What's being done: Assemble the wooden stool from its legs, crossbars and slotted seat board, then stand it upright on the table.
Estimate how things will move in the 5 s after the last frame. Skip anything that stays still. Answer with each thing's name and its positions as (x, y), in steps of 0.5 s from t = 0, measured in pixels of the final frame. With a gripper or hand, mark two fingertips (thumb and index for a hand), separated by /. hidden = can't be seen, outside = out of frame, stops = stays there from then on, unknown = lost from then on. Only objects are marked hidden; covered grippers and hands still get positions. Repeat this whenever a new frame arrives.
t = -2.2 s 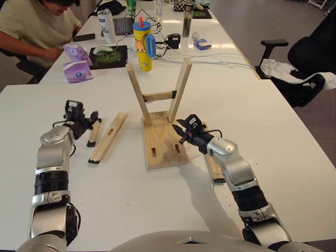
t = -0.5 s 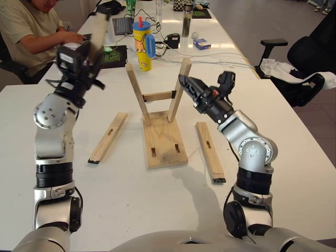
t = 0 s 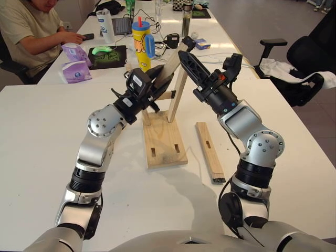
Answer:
short wooden crossbar with black ends: (171, 65) (177, 77) (194, 98) (211, 120) (219, 132) (218, 132) (214, 131) (212, 132) (213, 131) (213, 131) (209, 131)
left gripper: (164, 65)/(174, 73) (172, 75)/(181, 84) (156, 70)/(168, 77) (141, 65)/(155, 71) (137, 67)/(152, 73) (138, 72)/(153, 78) (135, 74)/(150, 79) (133, 78)/(148, 84) stops
right gripper: (178, 51)/(185, 52) (185, 52)/(195, 50) (201, 78)/(210, 75) (217, 104)/(225, 101) (225, 118)/(233, 115) (222, 118)/(229, 115) (214, 119)/(221, 116) (211, 118)/(218, 116) (214, 72)/(223, 69) (212, 53)/(221, 51) (199, 89)/(207, 87)
hand on the left: (79, 36)/(86, 38) (79, 36)/(86, 37) (72, 37)/(78, 40) (65, 38)/(70, 42) (60, 38)/(65, 43) (61, 35)/(67, 38) (63, 36)/(70, 37) (60, 37)/(65, 41) (57, 34)/(62, 38) (66, 31)/(71, 36) (69, 30)/(74, 33)
hand on the right: outside outside outside (65, 37)/(69, 41) (63, 35)/(67, 40) (62, 33)/(67, 37) (62, 33)/(68, 36) (59, 35)/(65, 38) (58, 34)/(63, 37) (68, 32)/(72, 35) (70, 29)/(75, 32)

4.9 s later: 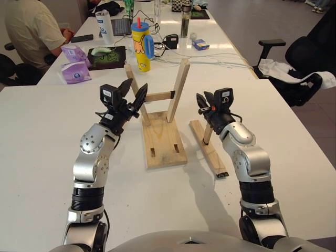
short wooden crossbar with black ends: (209, 131) (210, 131) (211, 130) (211, 126) (217, 91) (223, 56) (207, 82) (200, 95) (186, 101) (166, 105) (155, 111)
slotted wooden leg: (208, 148) (209, 148) (209, 148) (207, 143) (196, 108) (185, 74) (174, 109) (168, 121) (156, 122) (139, 122) (130, 123)
left gripper: (132, 78)/(147, 83) (130, 79)/(145, 84) (123, 84)/(137, 88) (125, 82)/(139, 86) (136, 81)/(148, 85) (147, 81)/(156, 83) (152, 89)/(160, 91) (154, 101)/(161, 104) (146, 107)/(152, 112) (133, 108)/(138, 115) (127, 110)/(131, 119)
right gripper: (197, 93)/(204, 91) (206, 91)/(215, 87) (200, 152)/(212, 143) (203, 146)/(215, 143) (194, 117)/(205, 116) (185, 89)/(195, 90) (182, 125)/(189, 119) (184, 135)/(186, 127) (182, 142)/(182, 133) (176, 155)/(177, 143) (172, 163)/(174, 149)
hand on the left: (69, 30)/(74, 33) (67, 32)/(72, 35) (60, 40)/(67, 43) (58, 49)/(63, 51) (66, 41)/(72, 45) (75, 34)/(80, 38) (75, 34)/(80, 38) (75, 34)/(80, 39) (76, 35)/(82, 39) stops
hand on the right: (70, 29)/(75, 32) (68, 31)/(73, 33) (62, 39)/(67, 41) (58, 46)/(63, 49) (64, 39)/(69, 42) (69, 33)/(75, 35) stops

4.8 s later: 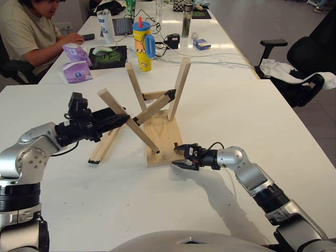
short wooden crossbar with black ends: (154, 108) (157, 116) (169, 131) (163, 131) (157, 127) (150, 121) stops
slotted wooden leg: (129, 121) (131, 125) (141, 131) (135, 132) (129, 127) (123, 120) stops
slotted wooden leg: (108, 138) (108, 138) (108, 138) (107, 139) (107, 139) (105, 132) (83, 68) (161, 40) (202, 92) (203, 119) (201, 130)
wooden seat board with two attached legs: (162, 122) (162, 122) (165, 121) (162, 121) (158, 118) (153, 114) stops
left gripper: (125, 108)/(130, 117) (129, 112)/(134, 123) (138, 119)/(145, 135) (110, 132)/(119, 150) (100, 142)/(117, 147) (99, 136)/(111, 139) (75, 82)/(91, 81) (142, 57)/(164, 63) (175, 109)/(189, 119) (176, 132)/(186, 144) (171, 140)/(180, 151)
right gripper: (172, 163)/(174, 149) (172, 163)/(174, 149) (172, 163)/(175, 149) (167, 163)/(171, 149) (162, 159)/(166, 146) (156, 152)/(160, 139) (159, 146)/(165, 134) (180, 148)/(186, 139) (200, 123)/(205, 118) (208, 117)/(207, 113) (210, 118)/(206, 114)
hand on the left: (78, 36)/(85, 39) (77, 35)/(83, 39) (64, 50)/(68, 53) (57, 51)/(62, 53) (42, 53)/(48, 57) (41, 51)/(48, 55) (47, 47)/(52, 51) (61, 42)/(66, 43) (65, 44)/(70, 45) (53, 46)/(58, 49) (47, 47)/(53, 52)
hand on the right: (70, 36)/(76, 37) (69, 34)/(76, 36) (68, 38)/(72, 41) (62, 44)/(67, 46) (56, 49)/(61, 52) (53, 50)/(58, 54) (62, 43)/(67, 45) (64, 39)/(69, 41) (66, 40)/(71, 42) (63, 44)/(68, 46) (61, 45)/(66, 48)

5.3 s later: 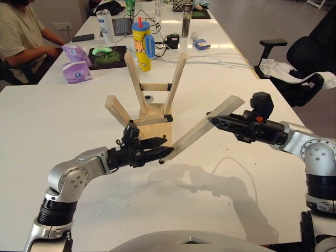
short wooden crossbar with black ends: (151, 120) (151, 120) (151, 120) (150, 120) (148, 119) (145, 118) stops
slotted wooden leg: (124, 119) (124, 119) (123, 119) (122, 120) (120, 118) (118, 117) (115, 117) (116, 114) stops
slotted wooden leg: (203, 128) (197, 115) (188, 114) (177, 116) (172, 115) (169, 114) (166, 114) (168, 112) stops
wooden seat board with two attached legs: (154, 113) (154, 113) (154, 113) (152, 113) (150, 112) (148, 111) (145, 110) (147, 109) stops
left gripper: (167, 140)/(174, 149) (157, 144)/(165, 155) (155, 145)/(162, 157) (154, 145)/(161, 157) (148, 121)/(158, 135) (134, 63)/(152, 82) (142, 81)/(157, 96) (132, 119)/(147, 130) (131, 131)/(146, 140) (135, 137)/(148, 144) (137, 139)/(149, 145)
right gripper: (208, 119)/(207, 113) (199, 109)/(201, 102) (188, 110)/(190, 101) (174, 116)/(176, 105) (169, 115)/(170, 104) (165, 115)/(168, 103) (162, 115)/(165, 103) (163, 117)/(167, 103) (178, 75)/(184, 66) (196, 21)/(204, 19) (152, 15)/(159, 9)
hand on the left: (52, 49)/(58, 54) (63, 42)/(69, 43) (66, 42)/(71, 44) (65, 44)/(70, 46) (60, 46)/(65, 49) (53, 47)/(58, 52) (56, 50)/(60, 55) (67, 34)/(72, 40) (73, 32)/(79, 37) (79, 33)/(85, 38) (82, 35)/(88, 39)
hand on the right: (63, 44)/(68, 47) (67, 39)/(71, 41) (69, 38)/(73, 41) (69, 40)/(73, 42) (64, 43)/(69, 45) (60, 44)/(65, 47) (64, 46)/(69, 49) (67, 33)/(72, 35) (70, 30)/(75, 33) (73, 32)/(79, 34) (75, 33)/(81, 35)

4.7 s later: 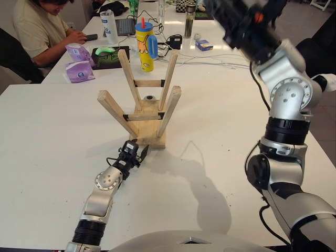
short wooden crossbar with black ends: (144, 117) (146, 117) (147, 118) (145, 119) (144, 118) (143, 118) (137, 120) (149, 120) (174, 117) (175, 117) (177, 118)
slotted wooden leg: (118, 114) (120, 114) (122, 115) (121, 115) (119, 114) (117, 115) (111, 115) (138, 121) (186, 129) (187, 129) (189, 130)
slotted wooden leg: (169, 112) (170, 112) (171, 114) (169, 114) (168, 113) (167, 113) (160, 117) (138, 129) (113, 143) (116, 143) (117, 143)
wooden seat board with two attached legs: (148, 109) (150, 109) (151, 110) (149, 110) (149, 109) (146, 109) (144, 110) (144, 118) (146, 130) (147, 130) (149, 131)
left gripper: (136, 139)/(149, 145) (138, 139)/(150, 145) (139, 139)/(151, 145) (122, 133)/(135, 137) (80, 117)/(98, 116) (89, 108)/(106, 110) (100, 128)/(115, 133) (103, 144)/(117, 151) (97, 148)/(111, 153) (95, 155)/(110, 158) (106, 152)/(119, 156)
right gripper: (204, 0)/(213, 0) (159, 9)/(167, 5) (161, 28)/(173, 25) (164, 77)/(176, 72) (204, 97)/(210, 96) (176, 111)/(180, 109) (156, 108)/(159, 106) (138, 119)/(141, 116) (147, 147)/(151, 144) (182, 153)/(185, 151) (187, 146)/(190, 145)
hand on the left: (81, 34)/(87, 38) (84, 35)/(90, 39) (89, 35)/(95, 39) (92, 35)/(99, 39) (91, 32)/(97, 37) (87, 30)/(93, 34) (86, 31)/(92, 34) (89, 30)/(94, 31) (95, 26)/(99, 23) (97, 25)/(102, 22) (99, 28)/(104, 26)

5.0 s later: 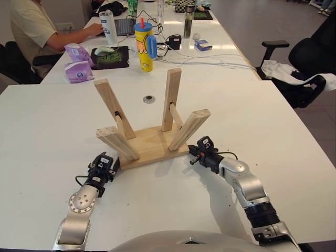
short wooden crossbar with black ends: (177, 118) (194, 106) (179, 105) (182, 102) (182, 102) (183, 101) (181, 77) (157, 78) (141, 81) (144, 83) (141, 82)
slotted wooden leg: (189, 130) (204, 103) (183, 89) (187, 87) (187, 86) (188, 86) (190, 67) (167, 75) (152, 81) (154, 82) (145, 82)
slotted wooden leg: (117, 143) (142, 94) (134, 98) (140, 101) (141, 100) (142, 99) (144, 79) (130, 95) (123, 105) (131, 109) (117, 102)
wooden seat board with two attached legs: (149, 131) (162, 118) (162, 126) (171, 125) (172, 124) (173, 123) (180, 96) (142, 81) (118, 71) (120, 74) (115, 69)
left gripper: (106, 152)/(119, 156) (109, 126)/(124, 132) (112, 130)/(126, 136) (119, 136)/(130, 145) (139, 134)/(146, 145) (146, 134)/(152, 142) (149, 102)/(157, 104) (112, 81)/(117, 87) (86, 67)/(89, 76) (122, 109)/(128, 117) (124, 127)/(135, 132)
right gripper: (187, 146)/(190, 145) (198, 136)/(201, 134) (207, 120)/(210, 117) (223, 122)/(227, 120) (222, 123)/(226, 121) (217, 121)/(221, 120) (217, 124)/(222, 123) (216, 126)/(220, 124) (214, 128)/(218, 127) (213, 130)/(218, 128) (209, 128)/(213, 127)

